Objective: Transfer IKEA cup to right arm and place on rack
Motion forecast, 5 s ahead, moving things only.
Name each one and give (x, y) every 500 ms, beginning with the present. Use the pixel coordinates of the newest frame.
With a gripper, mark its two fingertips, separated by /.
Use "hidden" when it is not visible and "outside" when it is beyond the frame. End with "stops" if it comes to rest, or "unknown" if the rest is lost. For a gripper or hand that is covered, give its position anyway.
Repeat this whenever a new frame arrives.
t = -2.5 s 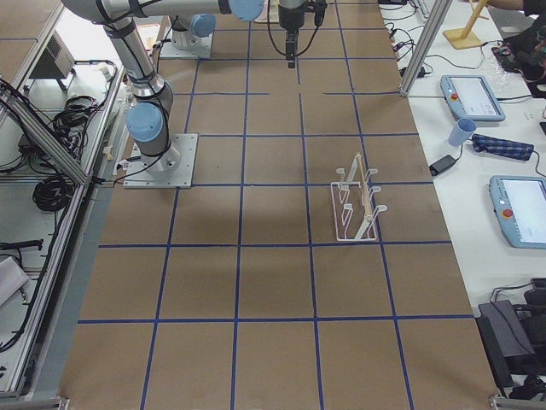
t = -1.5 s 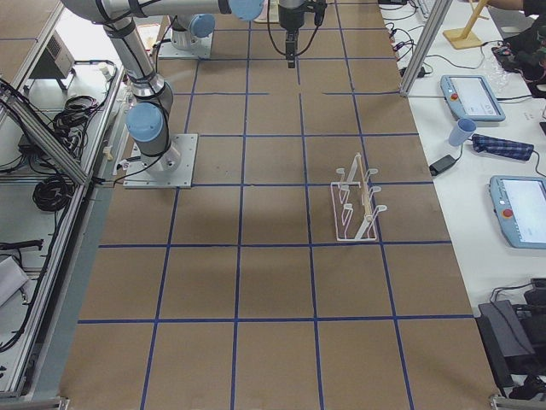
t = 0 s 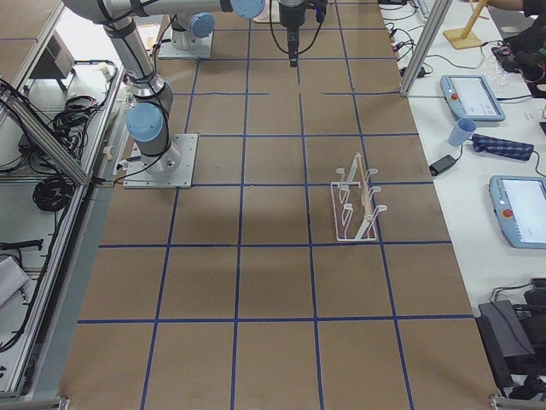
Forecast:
robot's left gripper: outside outside outside outside (302, 0)/outside (300, 3)/(300, 2) stops
robot's right gripper: (294, 51)/(294, 67) (293, 51)/(293, 68) (293, 51)/(293, 68) (295, 47)/(292, 69) (306, 37)/(296, 64) (308, 16)/(294, 44) (311, 3)/(297, 30) outside/(296, 21) outside/(292, 18) stops

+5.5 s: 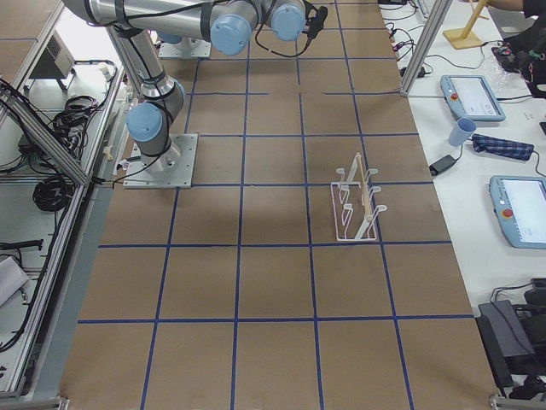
yellow cup: hidden hidden hidden hidden hidden hidden (301, 55) (314, 88) (327, 122) (338, 144) (346, 154)
robot's left gripper: (297, 6)/(297, 5) (297, 5)/(297, 5) (297, 6)/(297, 4) (297, 9)/outside (299, 0)/outside outside (293, 1)/outside (292, 8)/(291, 4) outside outside outside
robot's right gripper: outside/(289, 14) outside/(290, 13) outside/(292, 9) outside/(292, 8) outside/(293, 11) (301, 12)/(293, 31) (301, 46)/(297, 64) (302, 83)/(302, 98) (322, 117)/(324, 130) (344, 133)/(345, 146) (349, 142)/(350, 156)

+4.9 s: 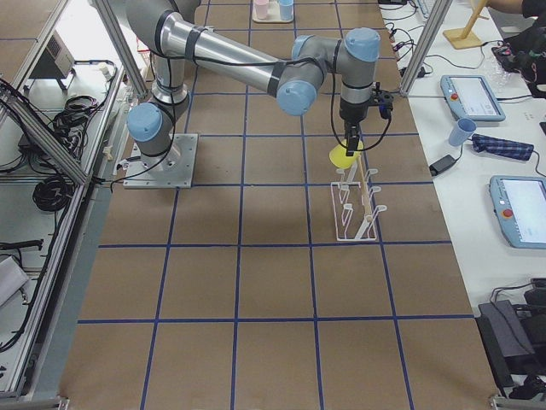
yellow cup: (346, 154) (347, 160) (348, 166) (345, 169) (342, 172) stops
robot's right gripper: (348, 141)/(350, 155) (352, 150)/(353, 164) (351, 154)/(352, 168) (350, 157)/(352, 171) (350, 156)/(352, 170) (348, 145)/(350, 165) (321, 120)/(322, 141) (298, 102)/(298, 122) (290, 91)/(290, 110) (295, 78)/(294, 99) (303, 55)/(307, 74)

